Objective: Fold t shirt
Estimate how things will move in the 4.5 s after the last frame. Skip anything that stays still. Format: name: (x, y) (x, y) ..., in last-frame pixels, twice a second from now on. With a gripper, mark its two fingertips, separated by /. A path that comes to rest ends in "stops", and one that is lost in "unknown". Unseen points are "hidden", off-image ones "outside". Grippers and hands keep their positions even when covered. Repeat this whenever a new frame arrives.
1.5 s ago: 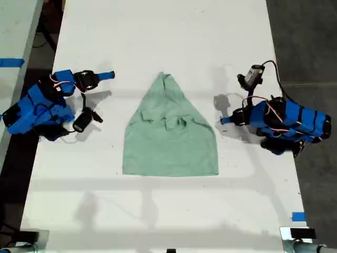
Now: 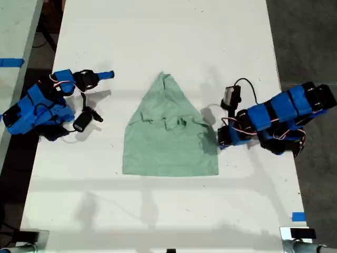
light green t-shirt: (170, 134) (170, 134) (171, 134) (166, 134) (161, 134) stops
robot's right gripper: (222, 146)/(222, 146) (219, 148)/(208, 147) (219, 147)/(219, 147) (191, 149)/(190, 149) (174, 147)/(174, 147) (170, 145)/(157, 150) (188, 129)/(187, 130) (227, 122)/(226, 122) stops

